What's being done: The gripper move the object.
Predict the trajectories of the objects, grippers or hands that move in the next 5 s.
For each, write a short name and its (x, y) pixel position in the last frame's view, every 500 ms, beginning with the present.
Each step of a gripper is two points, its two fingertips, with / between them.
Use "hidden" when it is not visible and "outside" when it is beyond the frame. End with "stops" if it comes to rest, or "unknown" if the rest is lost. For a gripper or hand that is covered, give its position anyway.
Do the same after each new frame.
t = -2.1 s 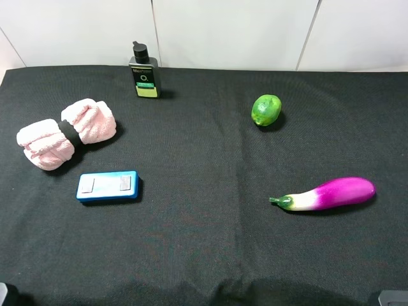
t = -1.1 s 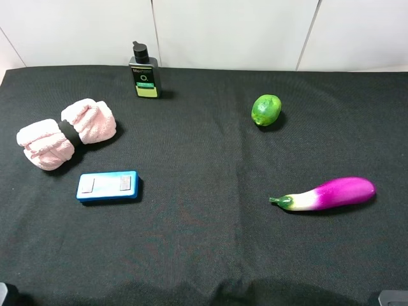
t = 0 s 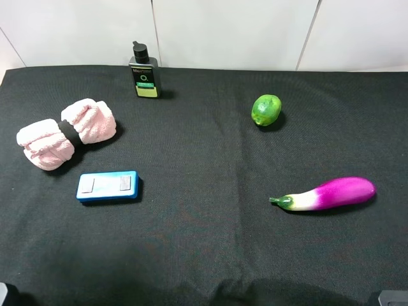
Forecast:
rolled pink towel with black band: (67, 134) (67, 134) (67, 134) (67, 134) (67, 134) (66, 133) (65, 131) (64, 130) (65, 129) (66, 130) (67, 126)
black robot gripper: outside outside (19, 100)/(6, 87) (52, 110)/(28, 96) (73, 120)/(51, 106) (80, 127)/(59, 112) (84, 133)/(63, 117) (88, 140)/(67, 122) (88, 140)/(72, 126) (87, 138)/(76, 129) (90, 135)/(79, 126)

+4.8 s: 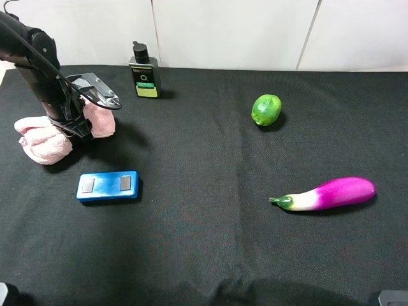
rolled pink towel with black band: (66, 130) (69, 121) (73, 112) (84, 100) (116, 88) (141, 79) (159, 79) (175, 84) (191, 88) (206, 91) (214, 96)
black robot gripper: (87, 138)/(76, 129) (92, 132)/(81, 123) (97, 126)/(86, 116) (108, 118)/(97, 107) (142, 105)/(129, 93) (166, 94)/(154, 83) (183, 93)/(171, 82) (198, 97)/(186, 86) (213, 101)/(201, 90) (226, 101)/(215, 90) (231, 105)/(221, 95)

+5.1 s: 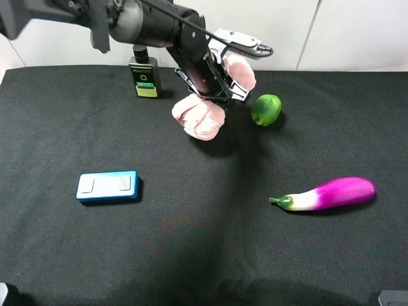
rolled pink towel with black band: (215, 98) (217, 99) (218, 100) (221, 103) (224, 106) stops
black robot gripper: (231, 106)/(221, 96) (233, 108)/(222, 97) (235, 109)/(221, 96) (237, 110)/(216, 93) (240, 111)/(212, 90) (233, 105)/(200, 84) (220, 100)/(183, 78) (197, 96)/(155, 72) (177, 76)/(131, 48) (138, 63)/(93, 36) (66, 78)/(31, 55)

